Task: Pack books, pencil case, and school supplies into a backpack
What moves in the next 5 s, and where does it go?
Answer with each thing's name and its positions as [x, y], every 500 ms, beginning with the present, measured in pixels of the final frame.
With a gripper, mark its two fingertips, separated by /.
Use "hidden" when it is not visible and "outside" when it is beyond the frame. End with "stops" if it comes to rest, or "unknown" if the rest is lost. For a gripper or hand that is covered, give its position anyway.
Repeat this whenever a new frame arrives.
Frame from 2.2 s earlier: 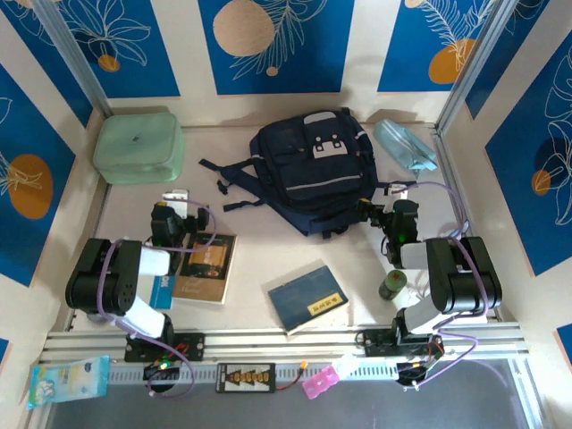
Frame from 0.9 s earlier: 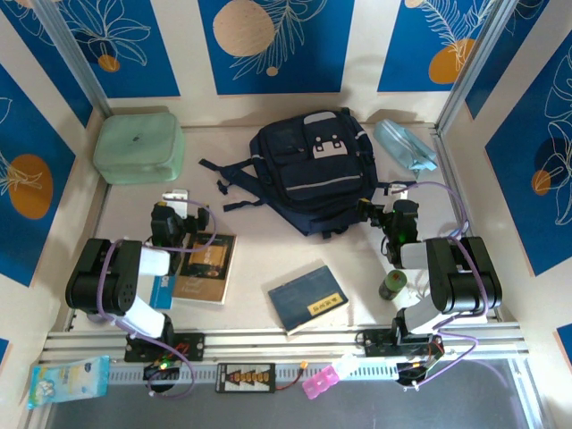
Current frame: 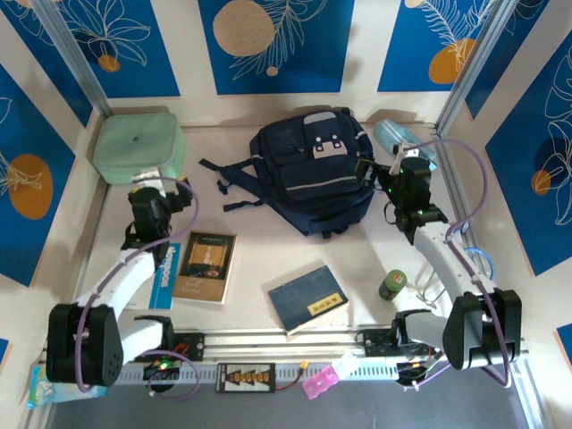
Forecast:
navy blue backpack: [313, 172] [313, 172] [308, 178] [302, 185] [299, 188] [302, 182] [298, 177] [297, 176] [297, 176] [297, 173] [298, 171]
left gripper: [184, 178]/[134, 189] [223, 185]/[194, 194] [241, 193]/[215, 207] [258, 202]/[233, 221] [267, 204]/[245, 225] [271, 196]/[250, 216] [251, 181]/[231, 197] [264, 197]/[242, 213] [283, 213]/[260, 229] [291, 209]/[269, 222] [299, 206]/[279, 215]
right gripper: [359, 161]/[386, 173] [334, 170]/[361, 187] [328, 176]/[354, 195] [323, 181]/[348, 204] [324, 184]/[349, 207] [309, 195]/[335, 215] [286, 198]/[310, 216] [319, 194]/[337, 209] [338, 195]/[351, 207] [336, 192]/[345, 200] [334, 189]/[338, 194]

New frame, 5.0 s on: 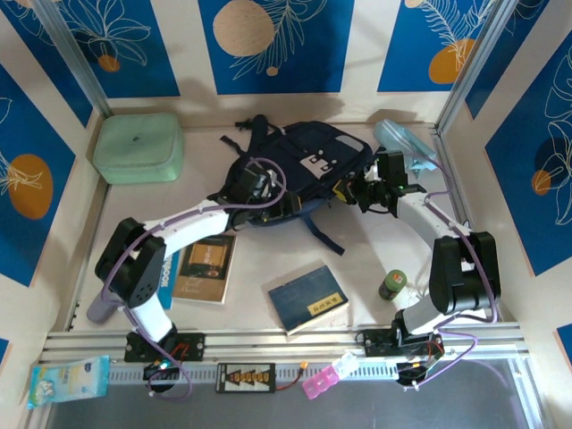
navy blue backpack: [298, 171] [287, 166] [282, 164] [279, 164] [278, 163] [278, 163] [278, 163] [277, 163] [279, 164] stops
left gripper: [299, 206]/[280, 214] [288, 203]/[274, 210] [296, 205]/[282, 211] [308, 195]/[299, 198] [311, 183]/[305, 186] [311, 181]/[307, 185] [311, 181]/[307, 185] [312, 181]/[308, 185] [290, 200]/[283, 203] [265, 215]/[258, 217] [266, 219]/[259, 221]
right gripper: [333, 189]/[338, 194] [314, 190]/[319, 196] [305, 183]/[310, 189] [303, 176]/[308, 181] [305, 173]/[309, 178] [305, 173]/[309, 178] [305, 173]/[309, 178] [305, 173]/[309, 178] [301, 174]/[305, 179] [299, 178]/[303, 183] [300, 178]/[304, 184]

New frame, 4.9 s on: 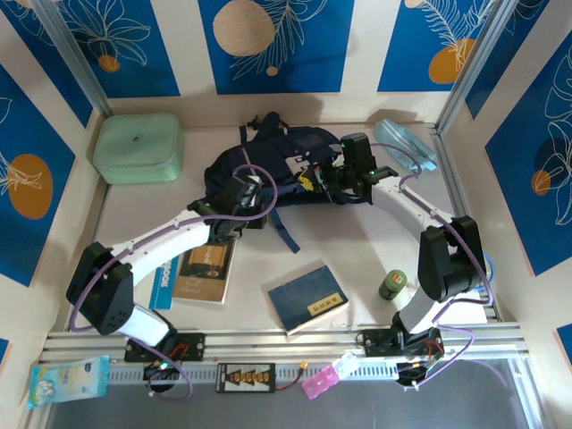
navy blue backpack: [282, 165] [284, 166] [286, 167] [290, 170] [295, 173] [297, 175] [299, 176] [303, 178] stops
left gripper: [267, 219]/[260, 221] [262, 222]/[256, 222] [256, 224]/[252, 223] [268, 226]/[264, 225] [281, 227]/[277, 226] [292, 226]/[287, 227] [287, 225]/[283, 226] [268, 219]/[265, 222] [269, 219]/[265, 222] [271, 222]/[267, 225] [272, 225]/[268, 228]
right gripper: [299, 178]/[303, 183] [306, 181]/[310, 186] [313, 184]/[317, 189] [325, 179]/[332, 188] [332, 179]/[343, 194] [315, 199]/[328, 219] [305, 210]/[314, 227] [314, 214]/[318, 221] [328, 209]/[331, 213] [323, 210]/[329, 217] [314, 213]/[322, 224]

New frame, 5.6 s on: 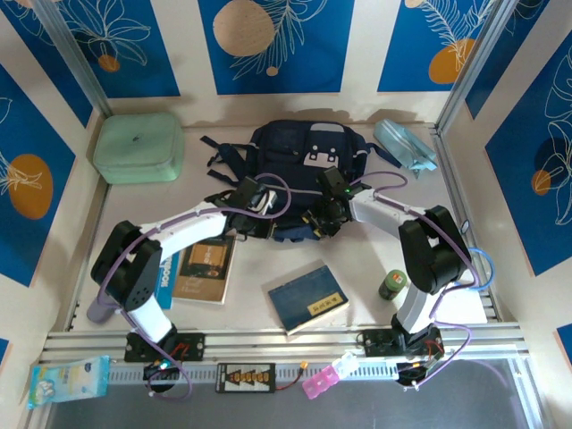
left gripper: [273, 230]/[269, 232] [268, 227]/[264, 229] [263, 223]/[258, 225] [282, 216]/[272, 218] [288, 215]/[278, 218] [285, 219]/[277, 221] [283, 223]/[276, 225] [280, 224]/[275, 226] [277, 223]/[273, 225] [284, 223]/[280, 224] [305, 225]/[301, 227]
right gripper: [303, 217]/[314, 231] [311, 217]/[318, 226] [318, 216]/[322, 221] [318, 216]/[322, 221] [318, 216]/[322, 221] [318, 216]/[322, 221] [318, 216]/[322, 221] [319, 216]/[323, 220] [326, 213]/[330, 218] [332, 211]/[341, 222] [327, 213]/[346, 239]

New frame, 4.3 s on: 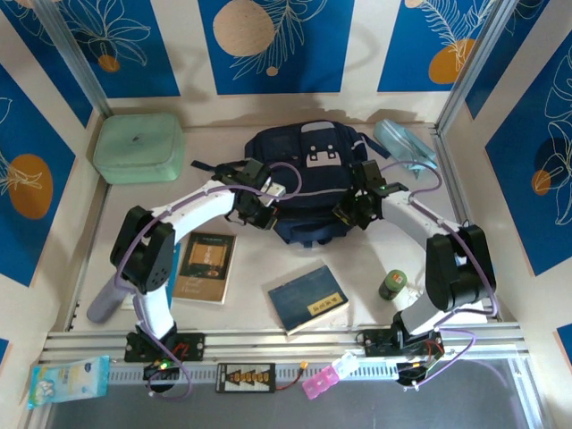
navy blue backpack: [309, 181] [314, 182] [316, 183] [316, 183] [316, 183] [311, 179] [297, 170] stops
dark blue book with yellow label: [308, 299] [308, 299] [308, 299] [308, 299] [308, 299] [308, 299] [308, 299] [308, 299] [309, 296] [316, 279] [320, 266]
left gripper: [275, 222]/[272, 223] [296, 224]/[293, 226] [304, 226]/[300, 228] [299, 225]/[295, 226] [280, 212]/[277, 213] [264, 198]/[260, 200] [244, 194]/[236, 197] [247, 205]/[230, 210] [254, 205]/[228, 213] [266, 213]/[234, 223] [282, 228]/[249, 240]
right gripper: [334, 210]/[339, 215] [329, 212]/[344, 232] [326, 218]/[340, 238] [325, 225]/[333, 236] [329, 224]/[333, 231] [317, 220]/[322, 226] [285, 212]/[294, 222] [299, 243]/[321, 261] [315, 284]/[338, 300] [319, 253]/[339, 268] [321, 240]/[338, 250]

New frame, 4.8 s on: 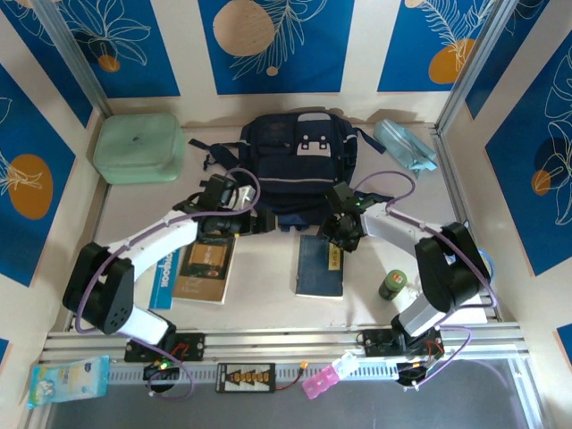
dark blue book with yellow label: [321, 266] [320, 266] [319, 265] [318, 265] [318, 265] [320, 263] [317, 246] [310, 218] [299, 177] [290, 138] [294, 134]
left gripper: [276, 223]/[241, 234] [290, 237]/[261, 248] [303, 251]/[282, 261] [310, 256]/[292, 266] [311, 257]/[295, 265] [311, 258]/[298, 265] [307, 245]/[297, 250] [298, 222]/[292, 226] [288, 186]/[285, 190] [281, 148]/[278, 154] [285, 145]/[282, 151]
right gripper: [319, 235]/[337, 246] [323, 247]/[338, 255] [327, 260]/[340, 265] [329, 265]/[341, 269] [329, 265]/[341, 269] [328, 265]/[341, 269] [329, 248]/[343, 256] [332, 220]/[348, 235] [327, 193]/[337, 213] [317, 168]/[316, 192] [302, 156]/[298, 175]

